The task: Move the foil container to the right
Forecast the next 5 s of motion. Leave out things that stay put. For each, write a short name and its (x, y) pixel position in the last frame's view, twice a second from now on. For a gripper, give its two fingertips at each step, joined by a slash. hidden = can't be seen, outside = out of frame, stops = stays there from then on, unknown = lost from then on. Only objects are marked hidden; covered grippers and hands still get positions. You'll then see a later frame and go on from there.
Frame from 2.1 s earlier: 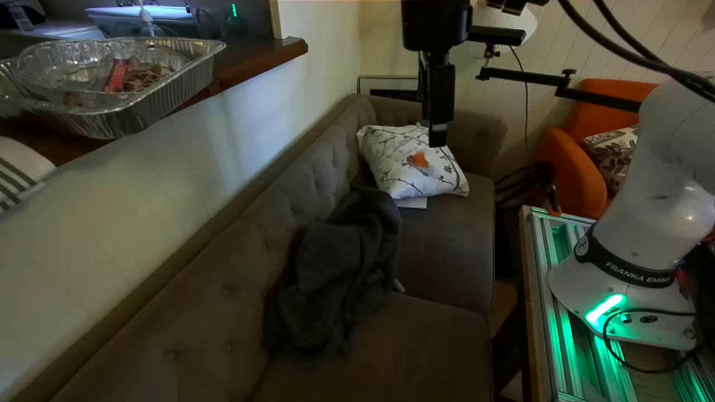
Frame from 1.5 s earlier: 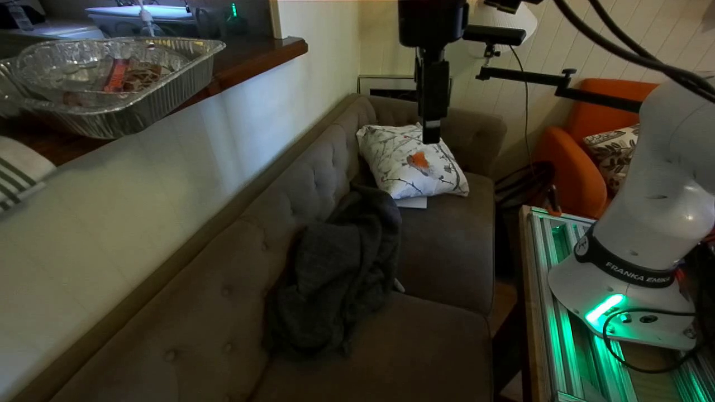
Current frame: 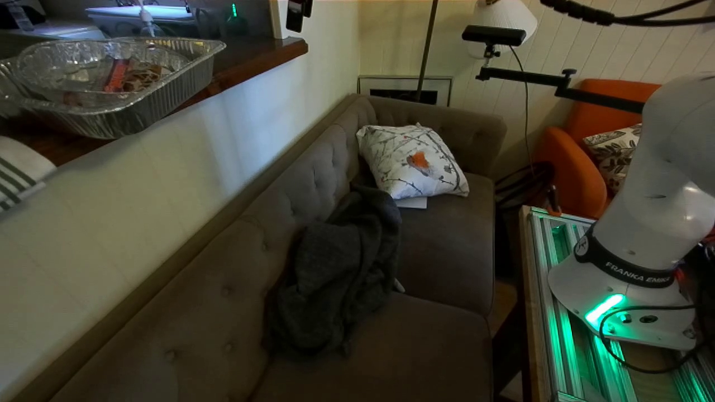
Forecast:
gripper: (305, 14)/(294, 28) (255, 7)/(249, 29) outside/(196, 16) outside/(191, 16) (192, 10)/(181, 31) (193, 19)/(181, 38) (195, 31)/(179, 43) (205, 40)/(188, 49) (198, 46)/(184, 50) (198, 53)/(189, 55) (197, 53)/(194, 53)

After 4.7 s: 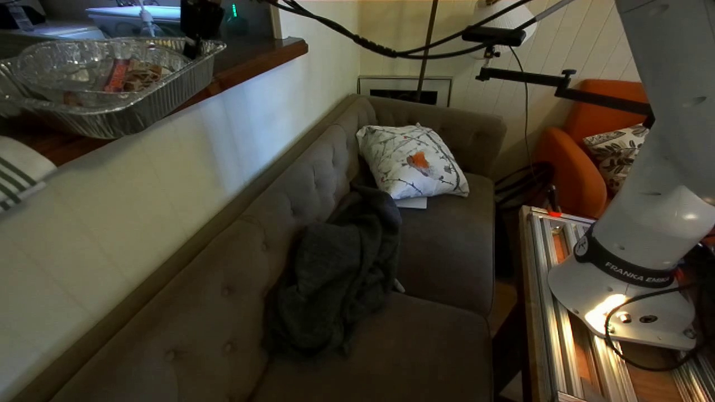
aluminum foil container: (111, 85) (113, 80) (130, 68) (151, 56) (183, 44) (202, 36) (209, 32) (216, 28) (228, 28) (235, 31) (237, 31)
gripper: (199, 54)/(191, 56) (195, 51)/(194, 51) (207, 44)/(205, 44) (237, 45)/(235, 44) (260, 42)/(258, 41) (270, 38)/(268, 37) (272, 38)/(270, 37) (284, 37)/(281, 36) (289, 36)/(287, 35) (287, 39)/(281, 36) (288, 33)/(267, 20)

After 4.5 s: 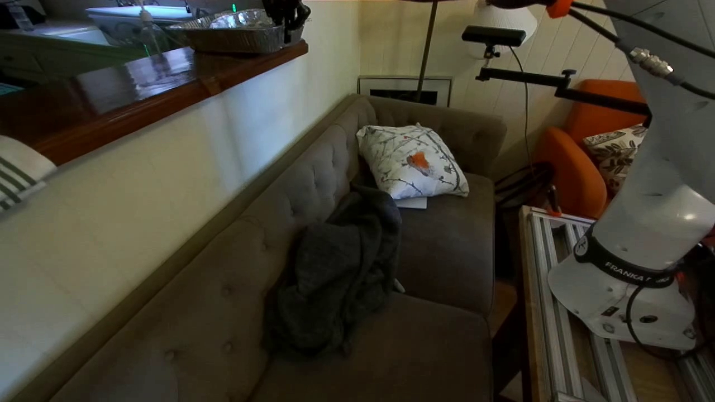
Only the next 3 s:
gripper: (287, 40)/(280, 36) (288, 31)/(266, 17) outside outside outside outside (341, 9)/outside

